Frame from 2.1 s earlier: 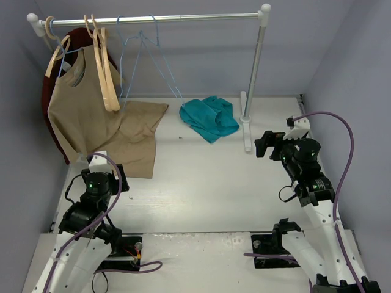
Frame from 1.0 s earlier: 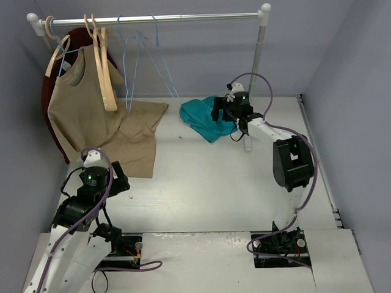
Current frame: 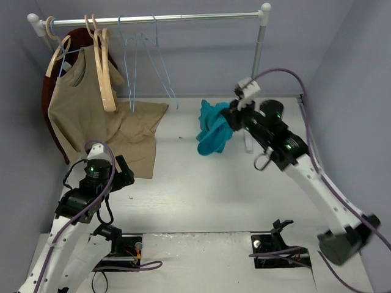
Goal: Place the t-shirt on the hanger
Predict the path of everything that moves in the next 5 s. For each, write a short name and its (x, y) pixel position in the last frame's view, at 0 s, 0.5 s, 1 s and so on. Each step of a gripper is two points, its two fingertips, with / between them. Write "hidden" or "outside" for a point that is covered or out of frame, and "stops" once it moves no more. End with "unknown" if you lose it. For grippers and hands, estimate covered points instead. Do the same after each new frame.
teal t-shirt: (215, 127) (230, 176) (230, 176) (229, 175) (206, 152) (197, 170) (197, 183) stops
robot's left gripper: (113, 179)/(132, 172) (120, 179)/(138, 173) (118, 184)/(137, 178) (112, 192)/(131, 185) (113, 184)/(132, 177) (120, 181)/(138, 174) (145, 187)/(156, 182) (159, 184)/(169, 181) (170, 183)/(172, 183) (162, 188)/(164, 188) (154, 191)/(156, 190)
robot's right gripper: (221, 111)/(223, 109) (239, 153)/(258, 146) (214, 153)/(224, 149) (205, 146)/(207, 146) (216, 118)/(217, 116) (233, 166)/(245, 161) (220, 161)/(231, 156) (211, 157)/(218, 153) (203, 152)/(210, 148) (196, 157)/(201, 154) (210, 137)/(211, 136)

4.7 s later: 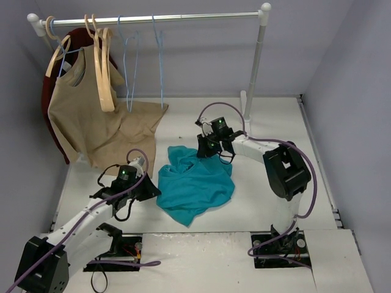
robot's left gripper: (158, 192)/(160, 192) (152, 181)/(154, 181) (150, 186)/(152, 186) (135, 187)/(149, 183) (130, 179)/(145, 173) (128, 133)/(144, 128) (142, 79)/(159, 77) (151, 74)/(168, 75) (159, 87)/(175, 90) (157, 89)/(173, 93) (152, 85)/(169, 89)
robot's right gripper: (198, 156)/(199, 155) (224, 132)/(227, 131) (222, 160)/(234, 154) (212, 146)/(223, 140) (213, 115)/(229, 107) (214, 122)/(231, 116) (217, 126)/(236, 119) (223, 132)/(242, 124) (223, 137)/(242, 129) stops

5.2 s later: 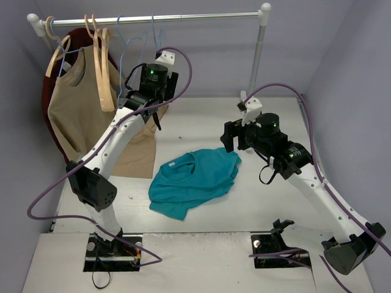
blue wire hanger: (159, 62) (167, 59) (161, 57) (159, 48) (152, 59) (154, 114) (154, 146) (153, 149) (153, 149) (156, 152) (164, 159)
robot's left gripper: (151, 86)/(167, 90) (151, 91)/(165, 95) (158, 93)/(161, 94) (155, 87)/(157, 87) (144, 98)/(147, 98) (141, 150)/(144, 151) (137, 184)/(139, 185) (136, 183)/(139, 184) (136, 183)/(138, 184) (138, 185)/(140, 186) (143, 191)/(145, 192)
robot's right gripper: (221, 138)/(240, 130) (221, 139)/(240, 131) (221, 139)/(240, 131) (221, 139)/(240, 132) (221, 140)/(240, 133) (218, 149)/(234, 143) (203, 160)/(215, 156) (195, 162)/(203, 160) (191, 156)/(197, 154) (197, 156)/(198, 156) (209, 147)/(211, 146)

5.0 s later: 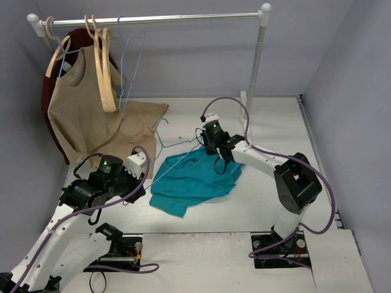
teal t-shirt: (195, 179) (199, 174) (201, 173) (202, 169) (209, 159) (228, 137) (225, 134) (224, 134) (225, 137) (224, 144) (225, 149)
blue wire hanger: (163, 159) (171, 159) (179, 160) (188, 143) (202, 129) (212, 116) (208, 116) (210, 117) (213, 120) (214, 126) (215, 132)
robot's left gripper: (143, 191)/(145, 192) (150, 191)/(152, 192) (153, 189)/(154, 190) (161, 173)/(163, 175) (176, 159)/(177, 161) (190, 150)/(192, 152) (190, 151)/(191, 153) (193, 149)/(195, 151) (191, 149)/(193, 151) (190, 155)/(192, 157) (189, 157)/(191, 160)
robot's right gripper: (208, 148)/(210, 147) (213, 143)/(215, 143) (213, 141)/(215, 140) (209, 134)/(210, 133) (209, 113)/(211, 112) (211, 108)/(212, 106) (206, 111)/(208, 109) (198, 112)/(200, 110) (205, 130)/(216, 111) (228, 118)/(239, 94) (221, 120)/(225, 97)

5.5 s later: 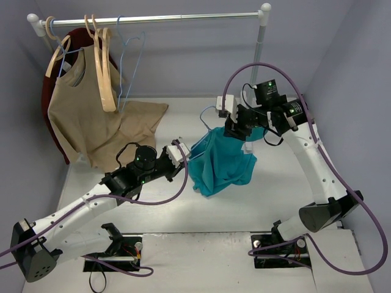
teal t-shirt: (226, 154) (227, 160) (230, 157) (230, 156) (231, 156) (231, 156) (231, 156) (231, 157) (231, 156) (230, 154) (226, 144)
blue wire hanger: (217, 139) (220, 143) (227, 137) (228, 135) (229, 134) (229, 134) (229, 134) (231, 134) (234, 134) (235, 133) (230, 119)
robot's left gripper: (186, 161)/(188, 163) (181, 155)/(185, 159) (160, 135)/(178, 141) (161, 150)/(177, 147) (175, 152)/(188, 148) (186, 153)/(199, 150) (194, 149)/(200, 148) (193, 146)/(195, 146) (176, 137)/(178, 137) (170, 128)/(172, 127) (188, 112)/(190, 112)
robot's right gripper: (223, 135)/(224, 125) (227, 140)/(227, 136) (235, 136)/(235, 133) (237, 133)/(238, 130) (238, 133)/(239, 130) (239, 132)/(240, 129) (239, 133)/(240, 130) (240, 133)/(241, 130) (249, 135)/(250, 132) (250, 137)/(252, 134) (242, 119)/(244, 116)

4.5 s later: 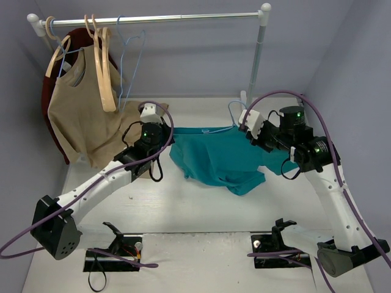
teal t-shirt: (230, 155) (227, 145) (221, 136) (220, 138) (222, 144) (222, 145) (219, 145) stops
blue wire hanger: (235, 135) (230, 120) (227, 109) (226, 113) (225, 121) (225, 124) (224, 125) stops
robot's left gripper: (169, 129)/(171, 128) (186, 113)/(189, 114) (199, 97)/(201, 97) (194, 112)/(196, 113) (198, 116)/(205, 119) (199, 115)/(211, 121) (205, 108)/(215, 116) (184, 101)/(196, 106) (166, 107)/(176, 109) (167, 111)/(177, 114) (172, 113)/(175, 114)
robot's right gripper: (250, 137)/(252, 134) (243, 121)/(245, 118) (236, 101)/(238, 98) (236, 114)/(238, 111) (234, 120)/(236, 117) (234, 122)/(235, 119) (233, 123)/(235, 120) stops

